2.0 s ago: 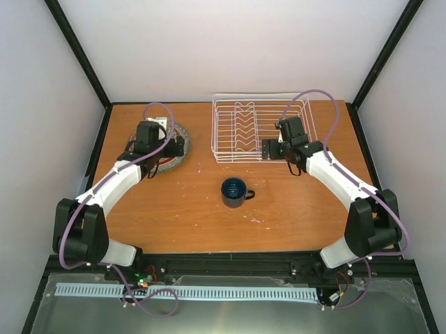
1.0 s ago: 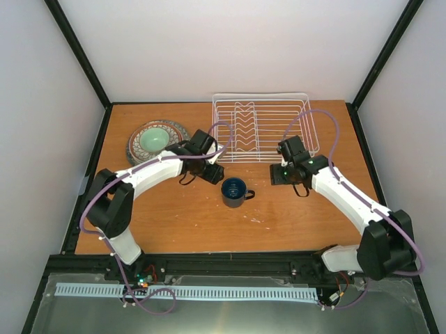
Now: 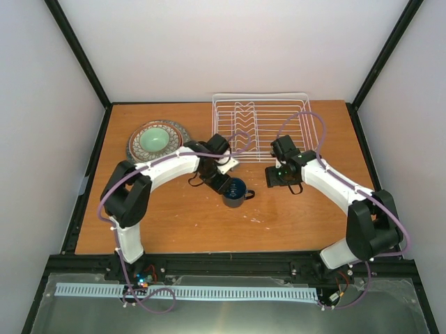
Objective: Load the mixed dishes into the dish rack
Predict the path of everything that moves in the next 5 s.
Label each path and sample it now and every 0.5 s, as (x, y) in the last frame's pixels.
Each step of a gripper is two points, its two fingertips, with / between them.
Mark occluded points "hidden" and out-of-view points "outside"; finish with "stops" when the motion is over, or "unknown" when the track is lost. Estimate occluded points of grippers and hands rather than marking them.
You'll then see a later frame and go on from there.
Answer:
dark blue mug: (236, 193) (236, 201) (230, 171) (229, 148) (236, 138) (236, 133) (237, 130) (240, 129) (242, 127) (253, 118) (278, 113)
robot's left gripper: (222, 188)/(229, 193) (228, 194)/(229, 195) (221, 163)/(222, 164) (216, 143)/(217, 144) (221, 121)/(223, 122) (218, 119)/(220, 120) (224, 122)/(226, 123) (228, 120)/(229, 121) (223, 113)/(235, 121) (207, 108)/(234, 121) (166, 102)/(195, 107)
robot's right gripper: (268, 181)/(285, 179) (270, 180)/(286, 178) (268, 173)/(282, 172) (266, 145)/(274, 149) (257, 147)/(255, 155) (259, 145)/(255, 152) (255, 141)/(251, 148) (251, 140)/(249, 143) (250, 140)/(249, 141) (261, 128)/(260, 129) (282, 114)/(284, 114)

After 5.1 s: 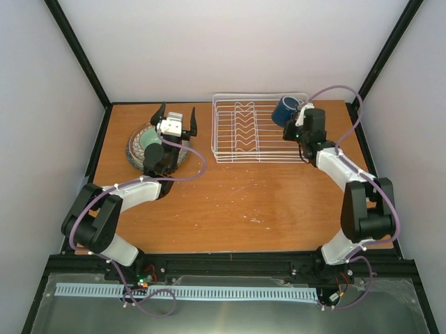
dark blue mug: (285, 112) (284, 118) (273, 111) (267, 110) stops
robot's left gripper: (165, 103)/(194, 108) (162, 106)/(190, 110) (162, 108)/(190, 112) (155, 111)/(182, 114) (153, 110)/(179, 112) (145, 106)/(171, 108) (121, 107)/(148, 107) (125, 119)/(143, 120) (129, 128)/(145, 129) (131, 141)/(146, 141) (134, 144)/(147, 144)
robot's right gripper: (286, 123)/(289, 123) (285, 129)/(288, 129) (276, 123)/(278, 122) (270, 121)/(272, 120) (268, 119)/(270, 119) (267, 119)/(271, 118) (267, 126)/(274, 123) (278, 110)/(288, 108) (280, 104)/(291, 101) (277, 104)/(288, 102) (276, 105)/(287, 103)

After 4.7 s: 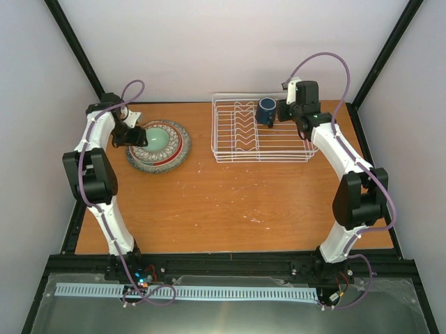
pale green bowl: (154, 140) (154, 140) (154, 140) (156, 124) (201, 118) (229, 122) (230, 124) (230, 122) (230, 121) stops
robot's left gripper: (133, 145)/(147, 145) (136, 144)/(147, 145) (143, 144)/(145, 144) (144, 119)/(146, 119) (199, 114)/(199, 115) (228, 115)/(228, 116) (229, 119)/(229, 119) (230, 116)/(229, 117) (230, 115)/(230, 116) (230, 115)/(230, 115) (234, 115)/(233, 116)
robot's right gripper: (277, 104)/(288, 102) (276, 105)/(287, 103) (274, 106)/(285, 103) (269, 104)/(280, 102) (283, 100)/(286, 101) (253, 121)/(250, 124) (246, 119)/(241, 123) (241, 122)/(237, 127) (239, 122)/(236, 127) (239, 122)/(236, 126) (243, 121)/(240, 126)

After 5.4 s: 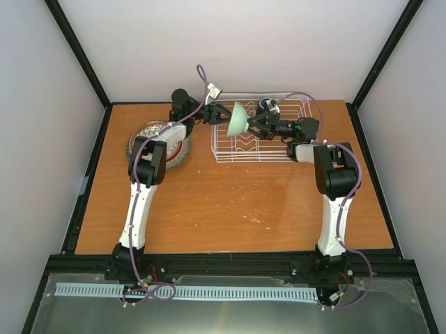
pale green bowl: (238, 120) (249, 117) (262, 121) (279, 122) (286, 125) (289, 136) stops
robot's left gripper: (235, 117)/(233, 118) (233, 115)/(230, 117) (201, 98)/(201, 100) (195, 99)/(199, 102) (180, 108)/(186, 111) (167, 116)/(173, 118) (155, 120)/(164, 122) (147, 123)/(158, 125) (126, 127)/(139, 128) (124, 134)/(134, 134) (125, 139)/(134, 139)
robot's right gripper: (248, 122)/(245, 127) (260, 120)/(258, 125) (267, 111)/(273, 114) (288, 122)/(301, 123) (278, 124)/(291, 122) (286, 132)/(299, 131) (286, 135)/(299, 134) (285, 135)/(298, 134) (286, 139)/(302, 138) (288, 107)/(306, 106) (276, 110)/(294, 109)

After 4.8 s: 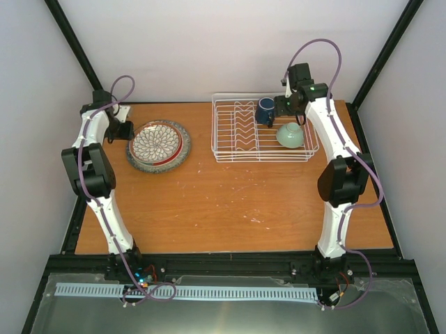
white petal-patterned plate with brown rim: (155, 143) (155, 143) (157, 143) (161, 141) (165, 139) (168, 139) (169, 133) (176, 113) (203, 106) (221, 97) (244, 100)
robot's left gripper: (124, 137)/(134, 137) (129, 145)/(137, 144) (134, 142)/(137, 142) (138, 138)/(140, 138) (146, 131)/(146, 131) (147, 130)/(147, 130) (148, 125)/(148, 125) (144, 100)/(145, 100) (189, 97)/(189, 97) (200, 85)/(201, 85) (224, 85)/(225, 86)
robot's right gripper: (277, 110)/(295, 109) (276, 111)/(294, 109) (276, 112)/(293, 110) (274, 115)/(291, 113) (269, 118)/(286, 116) (264, 119)/(279, 118) (256, 118)/(270, 117) (251, 118)/(264, 117) (255, 114)/(269, 112) (280, 108)/(297, 109) (285, 108)/(303, 109)

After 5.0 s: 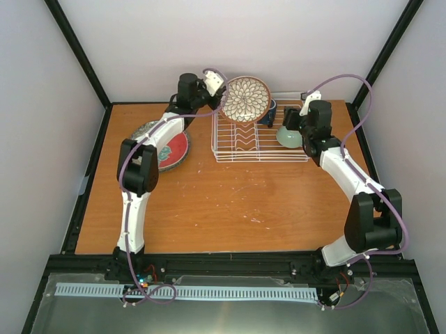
white petal-patterned plate with brown rim: (245, 100) (239, 84) (239, 94) (240, 99) (240, 101) (243, 108) stops
robot's left gripper: (224, 85)/(225, 86) (219, 72)/(220, 73) (219, 82)/(220, 83) (220, 87)/(221, 88) (221, 90)/(222, 91) (223, 99)/(224, 100) (216, 98)/(225, 107) (208, 92)/(221, 104) (159, 63)/(175, 71) (122, 127)/(128, 126) (138, 150)/(142, 149)

